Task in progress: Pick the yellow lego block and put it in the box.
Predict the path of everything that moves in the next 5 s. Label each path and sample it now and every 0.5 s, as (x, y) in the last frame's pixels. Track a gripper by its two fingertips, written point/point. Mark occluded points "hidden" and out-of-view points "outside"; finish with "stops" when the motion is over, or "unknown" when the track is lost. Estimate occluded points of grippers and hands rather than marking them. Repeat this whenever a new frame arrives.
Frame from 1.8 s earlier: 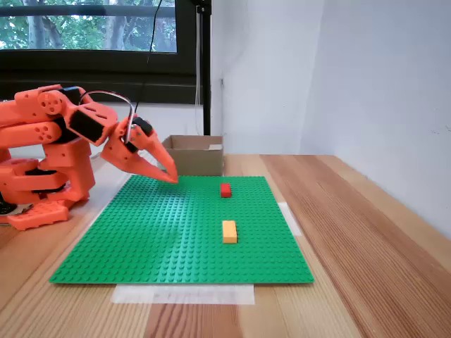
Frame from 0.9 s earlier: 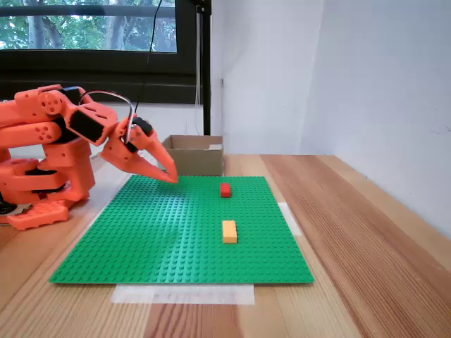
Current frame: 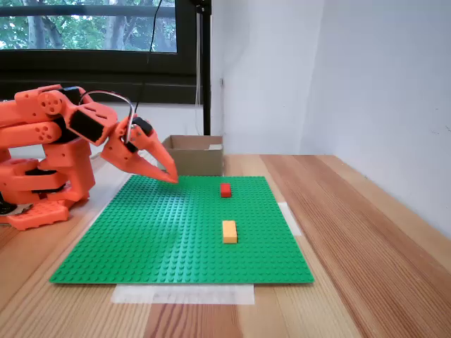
gripper: (175, 190)/(175, 190) (175, 190)/(175, 190) (175, 190)/(175, 190) (175, 190)/(175, 190) (175, 190)/(175, 190) (175, 190)/(175, 190) (175, 190)/(175, 190) (174, 190)/(174, 190) (169, 182)/(169, 182) (177, 162)/(177, 162) (181, 183)/(181, 183)

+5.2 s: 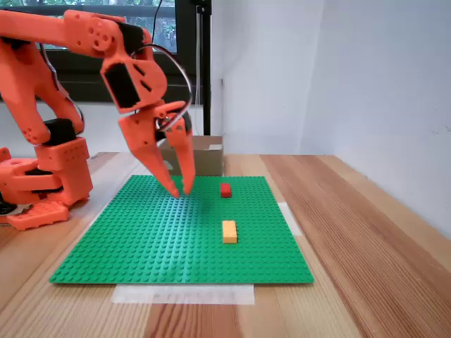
gripper: (182, 200)/(189, 199) (197, 215)/(209, 214) (212, 225)/(226, 224) (216, 227)/(238, 226) (216, 228)/(238, 228) (217, 224)/(240, 222) (215, 227)/(238, 225) (216, 231)/(239, 229) (221, 233)/(244, 231) (225, 238)/(249, 236) (223, 242)/(246, 240)

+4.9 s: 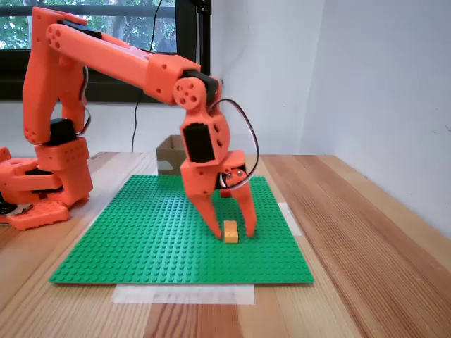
yellow lego block: (231, 232) (231, 232) (231, 232) (231, 232) (232, 232) (232, 232) (232, 232) (231, 232) (230, 232) (229, 225) (228, 200)
gripper: (223, 242)/(247, 240) (220, 243)/(242, 241) (221, 245)/(244, 244) (224, 243)/(246, 242) (223, 240)/(245, 239) (223, 239)/(239, 238) (223, 239)/(237, 238) (224, 239)/(236, 239) (225, 239)/(236, 239) (223, 235)/(234, 234) (225, 210)/(236, 207)

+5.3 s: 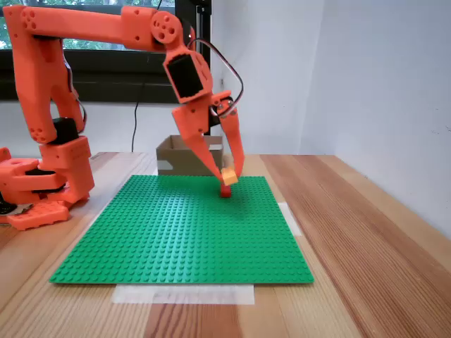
yellow lego block: (229, 176) (222, 143) (212, 125) (198, 120) (192, 131) (196, 144) hidden hidden hidden hidden hidden
gripper: (226, 184)/(237, 180) (219, 148)/(227, 143) (210, 129)/(217, 125) (195, 124)/(201, 121) (189, 136)/(195, 134) (190, 152)/(195, 150) (192, 162)/(197, 160) (193, 162)/(198, 160) (194, 162)/(200, 159) (196, 152)/(206, 146) (199, 131)/(206, 124)

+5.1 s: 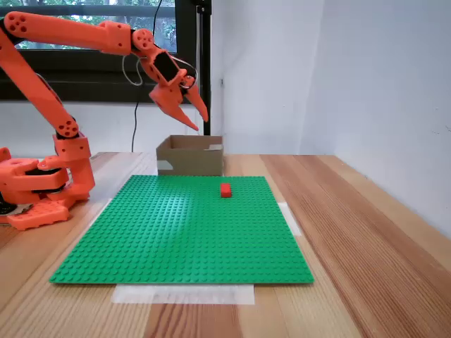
gripper: (201, 129)/(208, 122) (218, 114)/(225, 104) (200, 134)/(207, 122) (185, 164)/(190, 157) (184, 180)/(186, 176) (176, 186)/(176, 186) stops

